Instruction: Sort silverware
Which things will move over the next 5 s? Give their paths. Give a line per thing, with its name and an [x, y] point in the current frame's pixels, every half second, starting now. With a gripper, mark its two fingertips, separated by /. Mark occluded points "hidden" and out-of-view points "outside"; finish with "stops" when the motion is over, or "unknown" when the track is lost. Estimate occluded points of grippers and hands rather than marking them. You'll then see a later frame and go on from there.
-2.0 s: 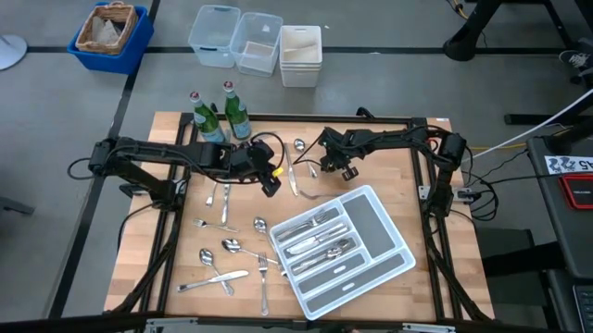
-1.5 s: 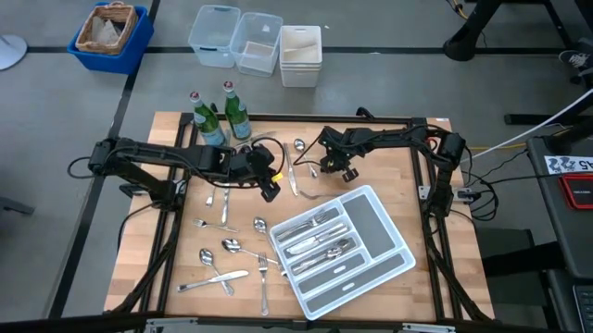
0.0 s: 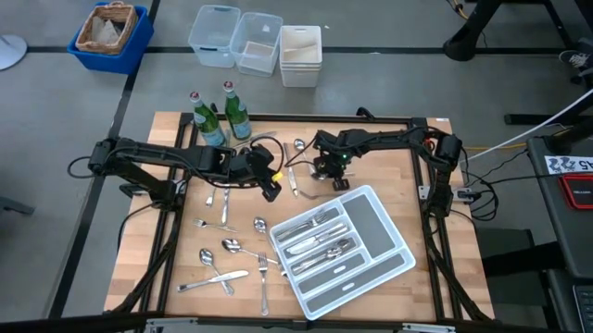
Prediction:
small silver spoon: [333, 175] [313, 162] [284, 138] [268, 120] [263, 105] stops
robot's left gripper: [276, 173]/[277, 174] [266, 163]/[267, 164] [247, 158]/[248, 159] [249, 145]/[255, 148] [256, 118]/[265, 120] [259, 118]/[268, 119] [259, 116]/[268, 117] [262, 112]/[270, 113] [267, 112]/[267, 112] stops
robot's right gripper: [326, 177]/[326, 177] [308, 164]/[307, 163] [278, 133]/[278, 133] [264, 111]/[264, 110] [261, 102]/[262, 102] [261, 102]/[262, 102] [262, 102]/[262, 102] [262, 100]/[262, 100] [262, 101]/[262, 101] [261, 105]/[263, 103] [269, 108]/[271, 105]

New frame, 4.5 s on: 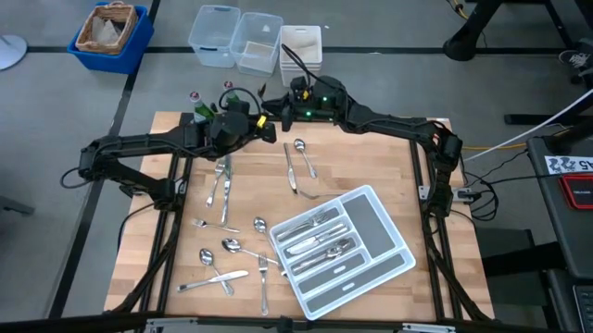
small silver spoon: [262, 104] [261, 103] [270, 150] [293, 200] [316, 242] [319, 254] stops
robot's left gripper: [267, 113]/[267, 113] [265, 114]/[265, 114] [270, 152]/[270, 152] [297, 213]/[297, 213] [322, 255]/[322, 255] [316, 262]/[316, 262] [311, 260]/[311, 261] [307, 264]/[307, 265] [306, 264]/[307, 266] [310, 259]/[311, 265] [284, 236]/[285, 243]
robot's right gripper: [261, 105]/[263, 103] [269, 108]/[271, 105] [288, 126]/[290, 122] [319, 136]/[322, 131] [346, 175]/[346, 168] [342, 191]/[342, 182] [334, 196]/[334, 188] [328, 200]/[328, 192] [327, 203]/[327, 195] [325, 198]/[326, 190] [318, 175]/[322, 169]

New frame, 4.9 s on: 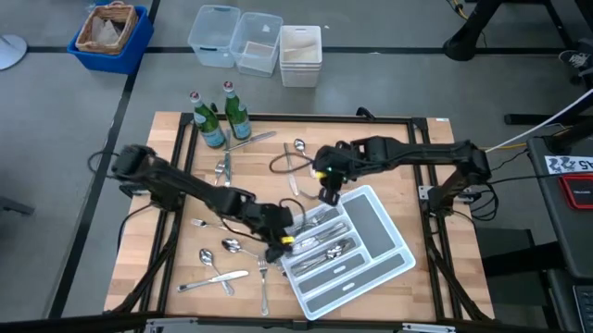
silver spoon: [305, 157] [305, 157] [305, 157] [305, 157] [305, 157] [306, 159] [309, 158] [313, 159] [302, 153] [282, 146] [269, 139]
robot's left gripper: [291, 243]/[291, 249] [265, 215]/[266, 221] [259, 202]/[260, 209] [258, 199]/[260, 205] [258, 198]/[260, 204] [258, 198]/[261, 204] [258, 198]/[261, 204] [258, 198]/[261, 204] [259, 198]/[261, 204] [259, 192]/[262, 197] [262, 171]/[264, 176]
robot's right gripper: [321, 181]/[323, 174] [303, 162]/[307, 157] [301, 151]/[306, 148] [303, 154]/[308, 151] [302, 152]/[307, 149] [303, 155]/[308, 152] [306, 152]/[308, 151] [308, 155]/[308, 155] [298, 150]/[298, 150] [274, 145]/[274, 145] [262, 130]/[262, 130]

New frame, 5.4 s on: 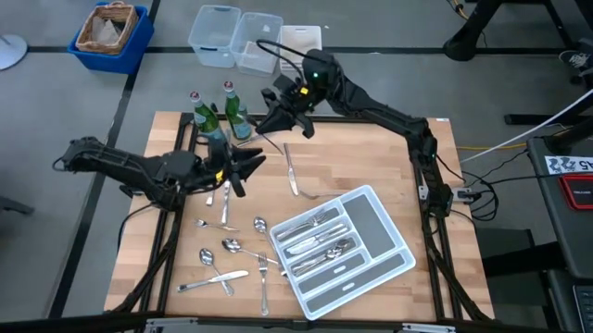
silver spoon: [261, 132] [254, 134] [250, 137] [248, 136] [246, 135] [246, 134] [250, 140] [254, 148] [257, 154] [260, 160] [264, 166]
robot's left gripper: [262, 150]/[265, 156] [261, 142]/[267, 154] [257, 132]/[263, 145] [258, 134]/[261, 140] [259, 137]/[259, 138] [259, 138]/[259, 138] [262, 142]/[262, 142] [266, 157]/[266, 157] [266, 160]/[266, 160] [267, 164]/[267, 164] [267, 166]/[267, 166]
robot's right gripper: [258, 131]/[258, 130] [252, 132]/[251, 132] [249, 138]/[248, 138] [246, 137]/[245, 137] [244, 134]/[244, 133] [244, 134]/[244, 134] [246, 138]/[246, 137] [255, 150]/[255, 149] [256, 154]/[256, 152] [259, 152]/[258, 148] [280, 161]/[279, 158]

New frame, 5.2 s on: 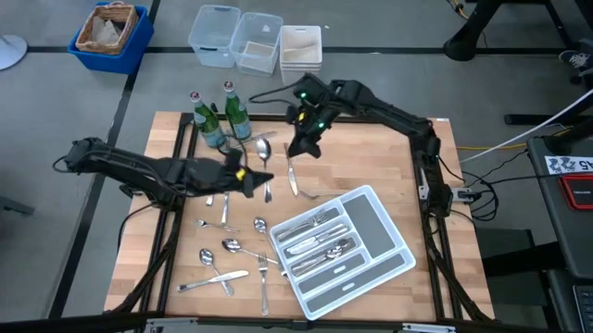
silver spoon: [265, 168] [287, 205] [309, 241] [314, 252] [314, 257] stops
robot's left gripper: [274, 177]/[274, 177] [304, 223]/[304, 223] [318, 255]/[318, 255] [317, 260]/[317, 260] [316, 258]/[318, 263] [315, 253]/[317, 256] [279, 282]/[282, 284] [260, 284]/[265, 285] [262, 282]/[266, 283] [262, 278]/[267, 279] [265, 276]/[266, 276]
robot's right gripper: [290, 155]/[290, 152] [311, 120]/[312, 116] [322, 115]/[324, 111] [329, 122]/[331, 118] [330, 122]/[331, 118] [333, 118]/[334, 114] [329, 125]/[330, 121] [325, 131]/[325, 127] [323, 135]/[324, 131] [316, 156]/[315, 153] [335, 174]/[333, 171]

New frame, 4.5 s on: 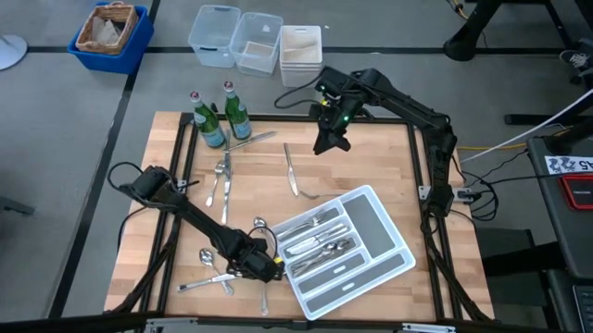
large silver fork: [264, 283] [263, 283] [270, 288] [268, 290] [257, 293] [247, 302] [245, 304] [245, 304] [243, 302] [241, 300] [246, 295]
robot's left gripper: [262, 278]/[267, 279] [265, 276]/[266, 276] [274, 280]/[274, 280] [272, 284]/[272, 284] [274, 280]/[274, 280] [268, 285]/[268, 285] [249, 292]/[250, 299] [242, 298]/[240, 306] [244, 300]/[242, 309] [249, 294]/[248, 302] [249, 291]/[248, 293]
robot's right gripper: [316, 156]/[315, 153] [335, 174]/[333, 171] [344, 189]/[343, 185] [340, 187]/[339, 183] [339, 183]/[339, 180] [339, 183]/[339, 180] [339, 183]/[339, 180] [339, 179]/[340, 176] stops

